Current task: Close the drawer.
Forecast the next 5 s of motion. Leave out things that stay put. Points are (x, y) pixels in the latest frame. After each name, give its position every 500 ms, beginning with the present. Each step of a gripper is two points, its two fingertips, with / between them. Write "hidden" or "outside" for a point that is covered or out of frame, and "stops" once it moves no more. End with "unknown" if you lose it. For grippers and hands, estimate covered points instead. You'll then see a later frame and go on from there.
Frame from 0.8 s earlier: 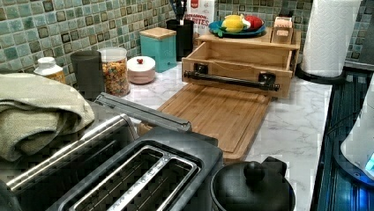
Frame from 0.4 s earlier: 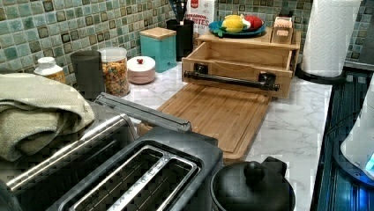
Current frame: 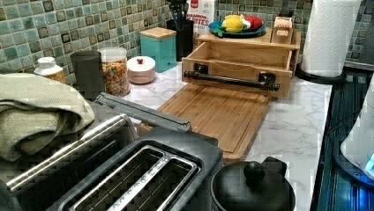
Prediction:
wooden drawer with black handle: (238, 69) (238, 69) (238, 69) (238, 69) (238, 69) (238, 69) (238, 69) (240, 66) (244, 60) (247, 55) (248, 52)
black robot gripper: (181, 29)/(179, 26) (197, 52)/(195, 50) (202, 68)/(200, 66) (200, 77)/(198, 75) (205, 87)/(203, 85) (213, 95)/(212, 93) (224, 97)/(222, 94) (225, 95)/(224, 92) (230, 84)/(229, 82) (234, 75)/(233, 73) (236, 71)/(235, 69)

